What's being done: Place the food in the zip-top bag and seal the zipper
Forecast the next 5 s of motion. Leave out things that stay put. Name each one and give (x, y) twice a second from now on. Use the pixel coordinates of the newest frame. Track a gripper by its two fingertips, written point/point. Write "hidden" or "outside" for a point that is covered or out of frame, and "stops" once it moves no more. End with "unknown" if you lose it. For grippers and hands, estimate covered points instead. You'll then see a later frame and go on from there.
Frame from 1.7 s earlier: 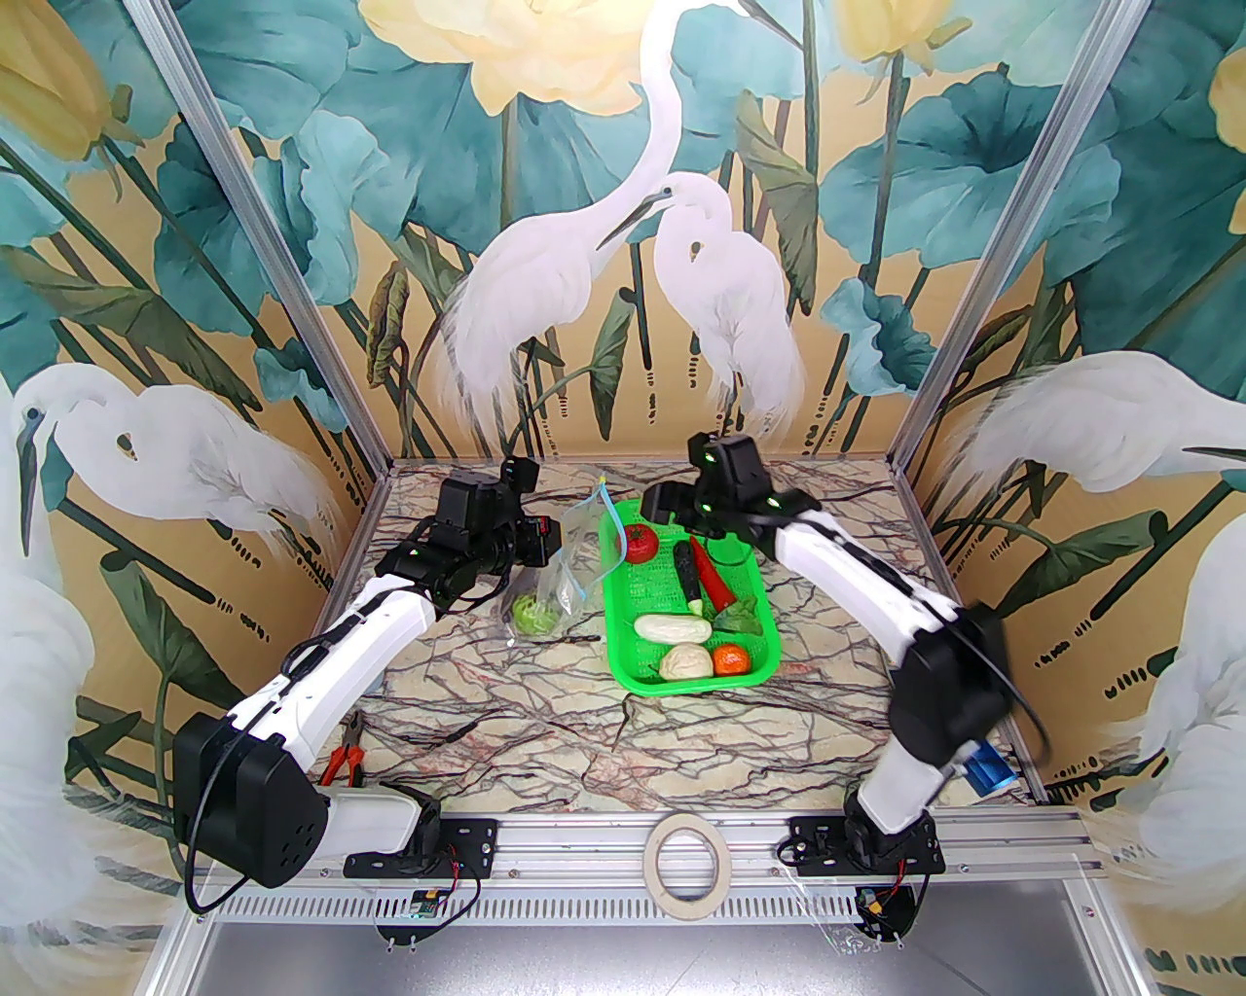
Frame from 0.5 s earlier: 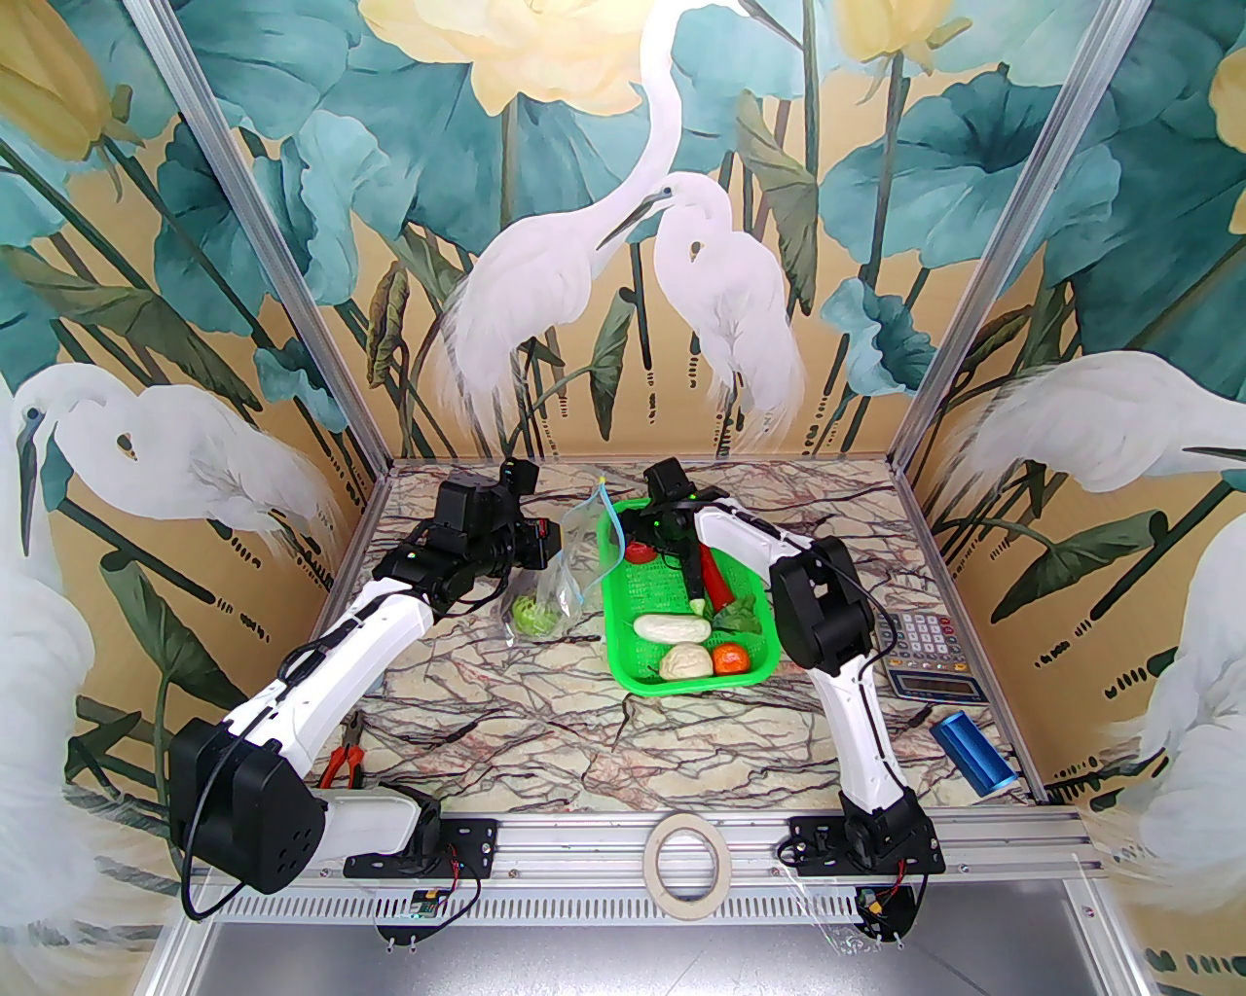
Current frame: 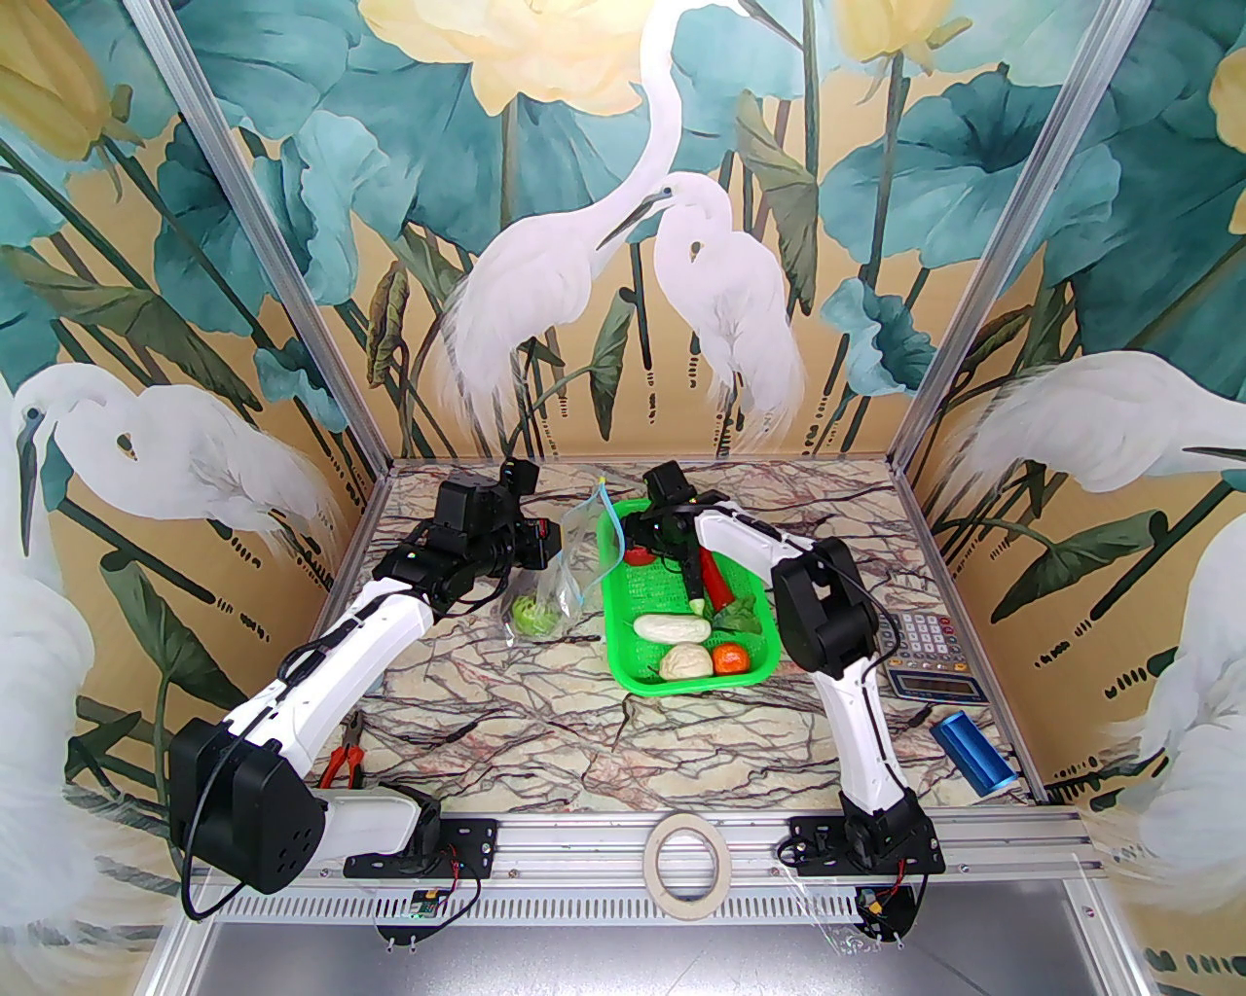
red tomato: (637, 547) (657, 496) (609, 505) (591, 546) (586, 567) (573, 577) (553, 593) stops
right gripper: (623, 545)/(652, 541) (639, 508)/(651, 489) (593, 523)/(597, 498) (573, 557)/(577, 532) (566, 575)/(568, 550) (571, 579)/(571, 553) (602, 576)/(602, 549) (657, 595)/(672, 577) (664, 571)/(696, 562) stops

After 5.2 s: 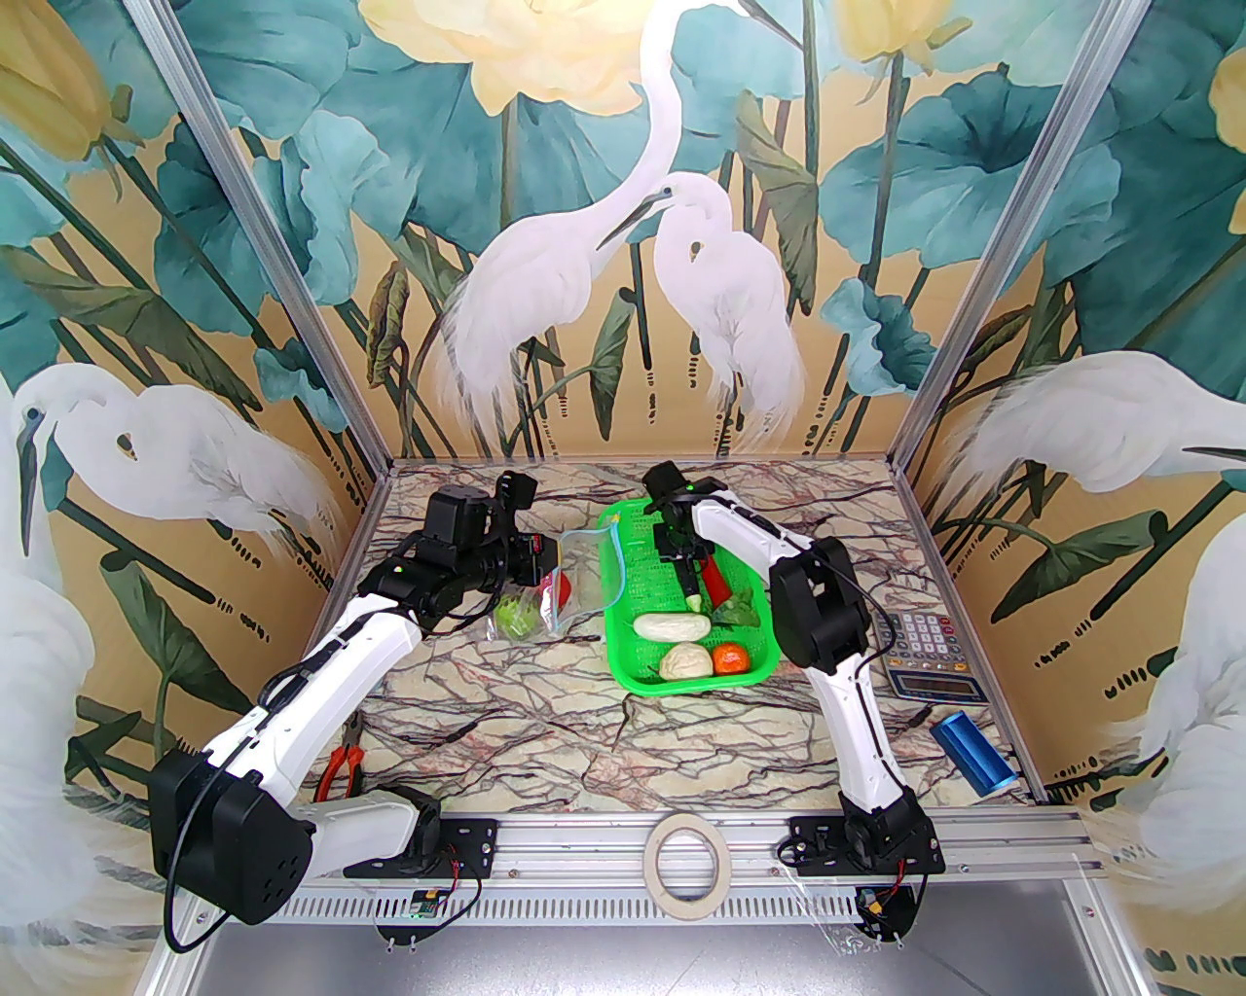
dark purple eggplant: (685, 570) (689, 536) (694, 501) (651, 486) (622, 519) (599, 556) (581, 563) (578, 576) (584, 586) (591, 595) (592, 597)
right gripper: (670, 558)/(693, 554) (675, 523)/(698, 519) (683, 498)/(705, 493) (639, 486)/(665, 481) (609, 518)/(635, 513) (588, 552)/(610, 547) (571, 556)/(586, 547) (573, 570)/(580, 550) (615, 569)/(620, 548) (657, 568)/(660, 545) (630, 568)/(631, 546)

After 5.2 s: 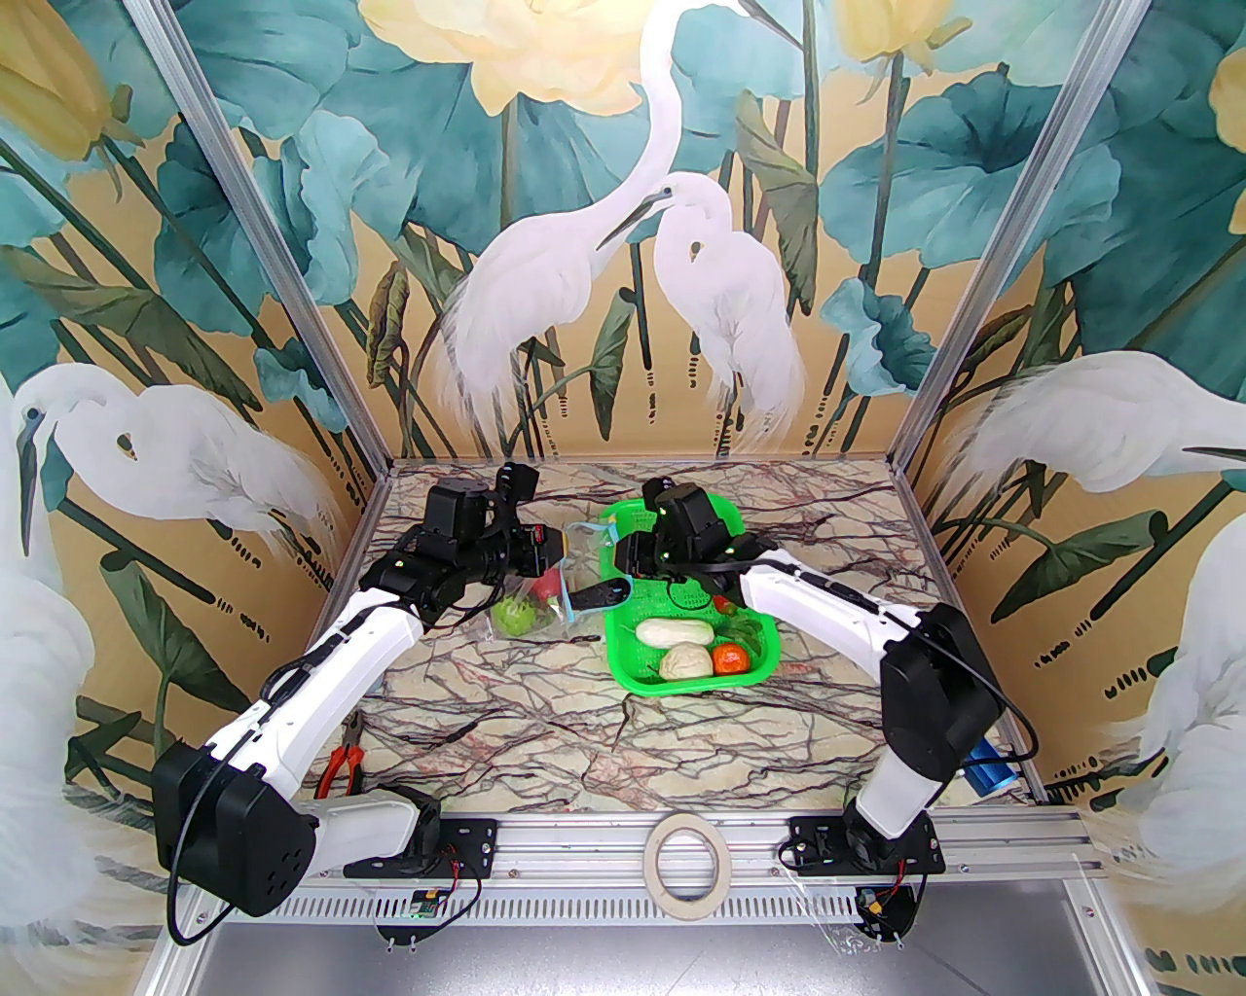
clear zip-top bag: (553, 578) (541, 578) (528, 579) (516, 580) (533, 585) stops
green cabbage: (512, 615) (503, 624) (494, 633) (485, 642) (499, 637) stops
red tomato: (543, 584) (521, 591) (499, 598) (477, 605) (495, 595) stops
dark purple eggplant: (592, 597) (567, 603) (543, 609) (518, 615) (542, 625) stops
white radish with green leaves: (687, 632) (687, 632) (687, 632) (687, 632) (687, 632) (687, 632) (687, 632) (687, 632) (685, 630) (692, 608) (700, 558)
left gripper: (565, 539)/(565, 545) (550, 534)/(550, 540) (535, 528)/(535, 534) (520, 523)/(520, 529) (553, 549)/(553, 554) (574, 565)/(574, 571) (570, 570)/(570, 576) (567, 570)/(567, 576) stops
right gripper: (617, 566)/(617, 545) (604, 548)/(604, 528) (591, 530)/(591, 511) (578, 512)/(578, 494) (608, 536)/(610, 517) (627, 558)/(629, 533) (655, 611)/(661, 584) (649, 653)/(656, 615) (648, 658)/(656, 615) (658, 606)/(684, 589) (676, 545)/(703, 537)

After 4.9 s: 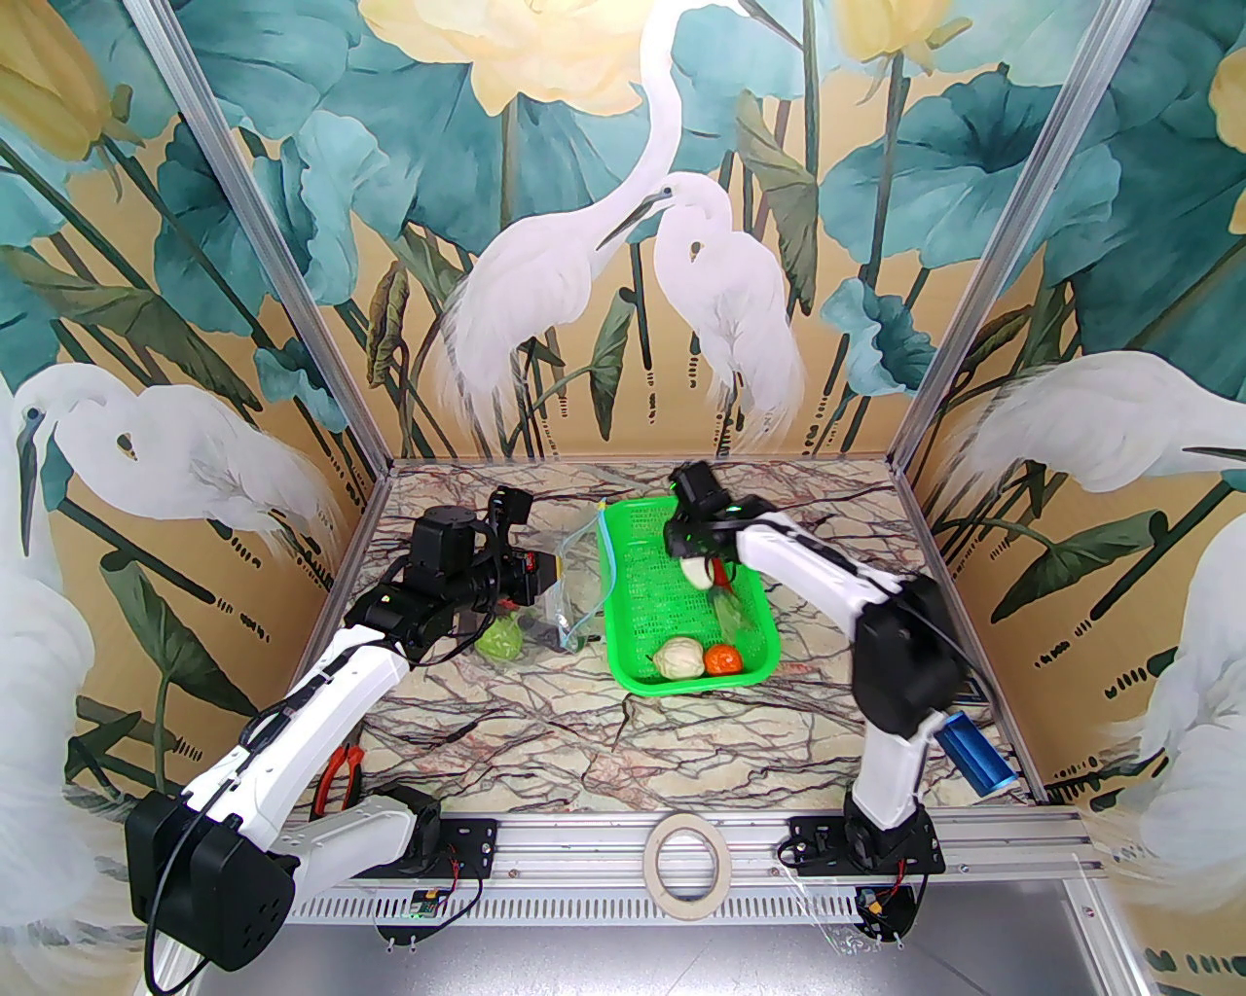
white radish with green leaves: (701, 568) (698, 519) (664, 504) (626, 500) (611, 505) (597, 535) (583, 560) (569, 578) (561, 591) stops
left gripper: (559, 564)/(559, 570) (562, 563)/(562, 569) (564, 558)/(564, 564) (566, 552)/(566, 558) (568, 543)/(568, 549) (568, 538)/(568, 544) (567, 536)/(567, 542) (564, 535)/(564, 541) (563, 539)/(563, 545) stops
right gripper: (674, 554)/(701, 547) (686, 506)/(713, 498) (658, 490)/(684, 482) (620, 486)/(645, 479) (605, 491)/(630, 484) (587, 521)/(611, 513) (578, 541)/(596, 528) (575, 552)/(584, 529) (609, 556)/(613, 527) (634, 617)/(669, 599) (650, 654)/(702, 644)

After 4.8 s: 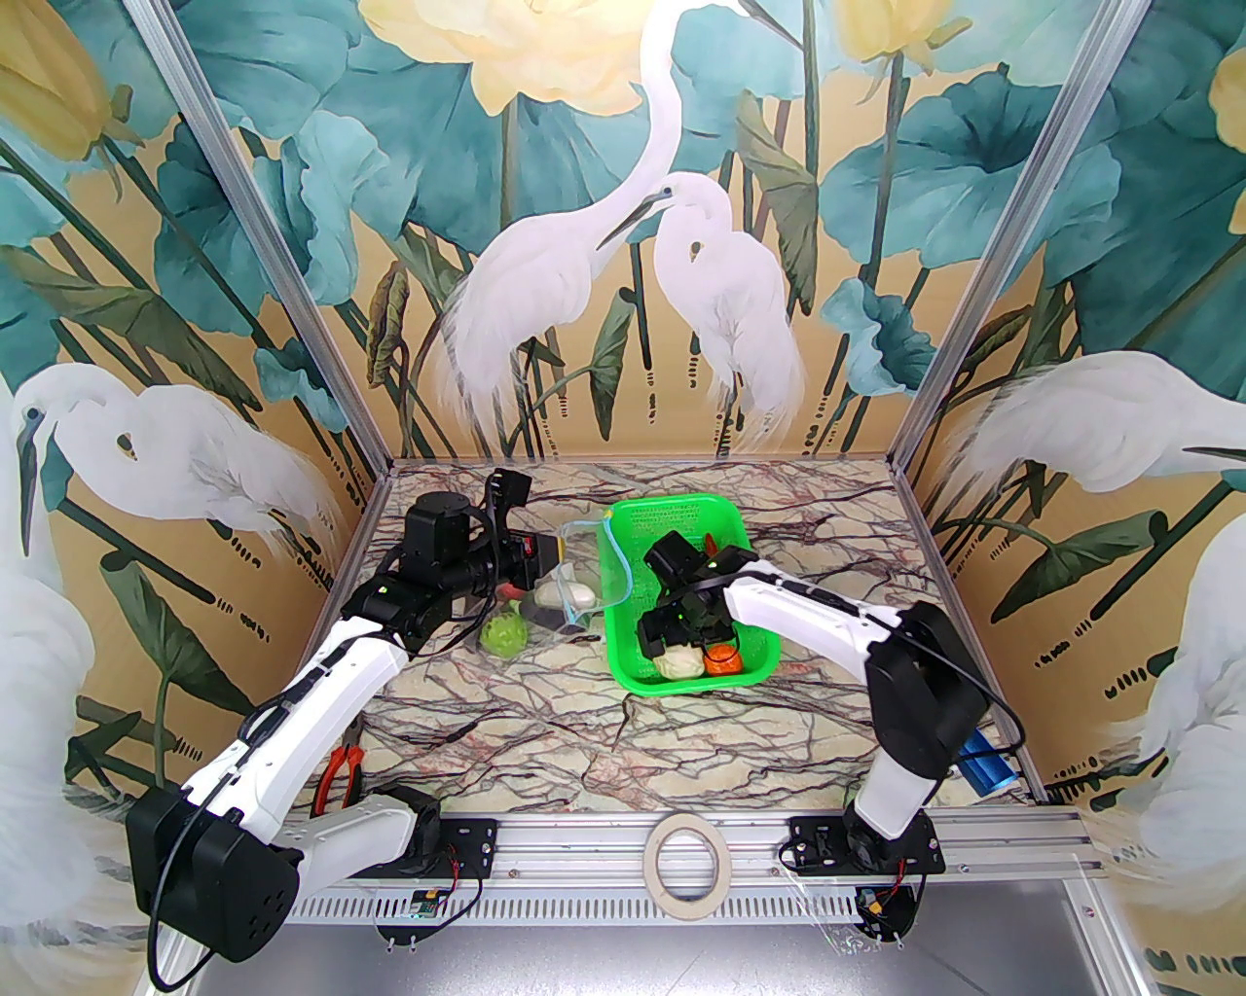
round cream vegetable: (677, 658) (676, 660) (677, 657) (683, 608) (668, 555) (631, 552) (594, 573) (573, 577) (553, 580) (537, 580) (533, 580)
right gripper: (648, 654)/(703, 642) (652, 656)/(701, 646) (656, 652)/(700, 645) (664, 605)/(702, 596) (651, 556)/(672, 538) (613, 556)/(624, 532) (576, 575)/(585, 550) (574, 573)/(580, 545) (590, 582)/(601, 554) (679, 634)/(726, 623) (692, 656)/(751, 649)

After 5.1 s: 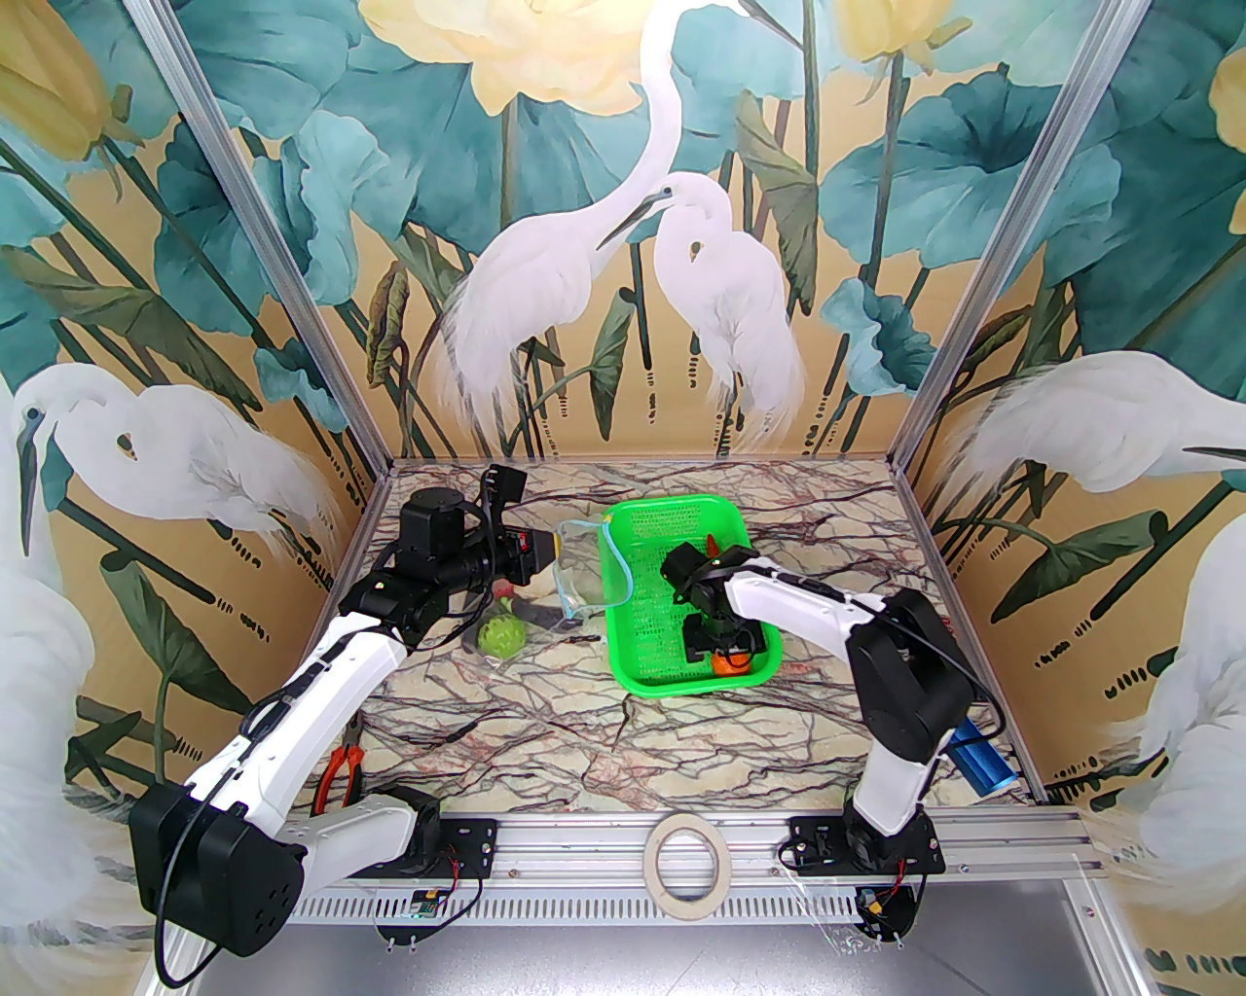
small orange: (730, 659) (713, 661) (707, 661) (669, 632) (631, 602) (594, 572) (569, 584) (560, 581) stops
right gripper: (691, 659)/(751, 652) (681, 661)/(738, 654) (683, 656)/(728, 648) (648, 626)/(679, 613) (612, 596)/(631, 578) (576, 566)/(582, 543) (568, 567)/(572, 538) (619, 560)/(625, 531) (658, 573)/(691, 556) (676, 584)/(728, 576) (672, 583)/(723, 574)

